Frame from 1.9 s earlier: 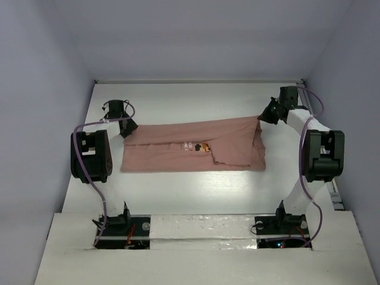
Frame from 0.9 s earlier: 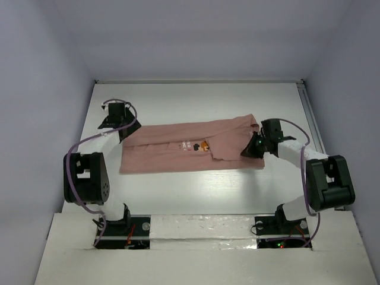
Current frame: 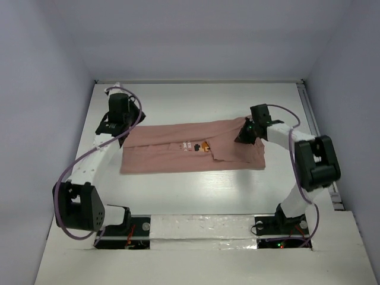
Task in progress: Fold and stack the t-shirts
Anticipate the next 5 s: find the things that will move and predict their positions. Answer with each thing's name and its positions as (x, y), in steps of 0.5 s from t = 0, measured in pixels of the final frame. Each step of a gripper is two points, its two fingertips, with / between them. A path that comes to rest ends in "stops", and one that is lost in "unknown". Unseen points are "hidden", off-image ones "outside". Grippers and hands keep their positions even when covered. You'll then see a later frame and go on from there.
pink t-shirt: (195, 146) (176, 128) (175, 126) (178, 128) (199, 138) (204, 141) (204, 141) (196, 141) stops
robot's left gripper: (141, 114)/(142, 113) (143, 118)/(146, 116) (138, 97)/(140, 96) (140, 101)/(141, 101) (148, 116)/(154, 114) (173, 112)/(180, 109) (186, 103)/(187, 103) (158, 107)/(168, 101) (161, 174)/(172, 169) (166, 197)/(174, 192) (169, 196)/(170, 195)
robot's right gripper: (236, 140)/(236, 140) (202, 93)/(205, 96) (182, 128)/(185, 129) (164, 163)/(165, 164) (212, 173)/(212, 173) (237, 183)/(238, 184) (231, 175)/(234, 177) (226, 175)/(235, 178) (225, 189)/(233, 193) (223, 194)/(228, 197) (222, 195)/(225, 197)

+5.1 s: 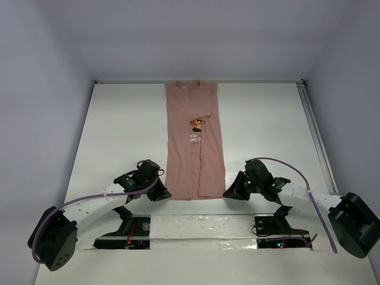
pink t-shirt: (194, 141) (194, 140) (193, 126) (193, 122) stops
robot's left gripper: (169, 196)/(170, 195) (171, 187)/(172, 186) (165, 143)/(167, 142) (171, 123)/(173, 122) (167, 119)/(170, 118) (175, 114)/(176, 113) (176, 147)/(177, 146) (167, 148)/(170, 147) (158, 158)/(165, 154) (160, 156)/(167, 152) (164, 154)/(166, 152)
robot's right gripper: (223, 196)/(223, 196) (228, 190)/(228, 190) (225, 141)/(225, 141) (221, 123)/(221, 123) (218, 115)/(220, 115) (213, 110)/(213, 110) (197, 123)/(197, 123) (207, 111)/(207, 111) (217, 148)/(217, 148) (218, 150)/(223, 152) (216, 150)/(219, 152)

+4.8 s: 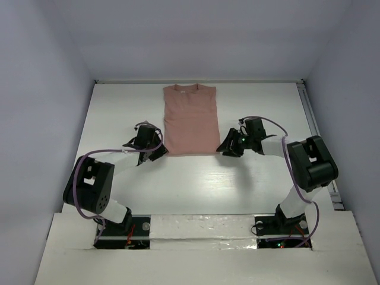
pink t-shirt: (191, 120) (191, 120) (202, 137) (203, 141) (202, 130) (201, 129) (201, 130) (201, 130) (202, 129) (203, 128) (204, 126)
robot's left gripper: (162, 154)/(167, 151) (165, 154)/(166, 153) (176, 165)/(178, 165) (174, 152)/(175, 151) (170, 104)/(171, 104) (159, 113)/(170, 106) (186, 147)/(187, 146) (178, 138)/(180, 138) (174, 114)/(175, 114) (166, 109)/(167, 109) (138, 80)/(155, 74)
robot's right gripper: (217, 150)/(223, 153) (218, 152)/(218, 152) (227, 170)/(227, 170) (236, 148)/(236, 148) (226, 108)/(226, 108) (224, 102)/(231, 106) (223, 141)/(223, 141) (225, 134)/(225, 134) (217, 111)/(217, 111) (225, 107)/(226, 108) (255, 90)/(268, 94)

